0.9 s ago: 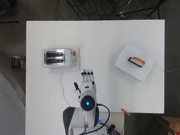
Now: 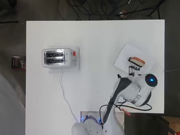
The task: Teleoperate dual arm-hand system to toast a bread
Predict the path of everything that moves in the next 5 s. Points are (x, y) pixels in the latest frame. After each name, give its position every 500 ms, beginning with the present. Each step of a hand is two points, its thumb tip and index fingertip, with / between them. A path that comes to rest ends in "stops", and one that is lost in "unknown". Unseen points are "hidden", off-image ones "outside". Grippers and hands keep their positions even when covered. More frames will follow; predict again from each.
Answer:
slice of bread: (138, 61) (138, 61) (136, 62) (131, 58) (78, 68) (61, 58) (31, 71) (66, 52) (68, 50) (58, 55) (52, 57)
five-fingered robot hand: (118, 75)/(130, 65) (128, 66)/(137, 56) (133, 64)/(139, 58) (129, 59)/(133, 54) (75, 69)/(73, 61) (60, 59)/(56, 52) (31, 73)/(26, 66) (65, 53)/(63, 46) (67, 51)/(65, 44) (57, 56)/(55, 50) (51, 59)/(48, 53)

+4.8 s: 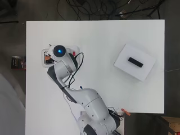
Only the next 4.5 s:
five-fingered robot hand: (51, 59)/(48, 53) (52, 58)/(48, 51) (44, 63)/(40, 53) (46, 64)/(47, 49) (70, 53)/(78, 40) (76, 51)/(83, 41) (77, 50)/(83, 41) (75, 53)/(81, 43) (74, 53)/(80, 43) (62, 62)/(68, 47)

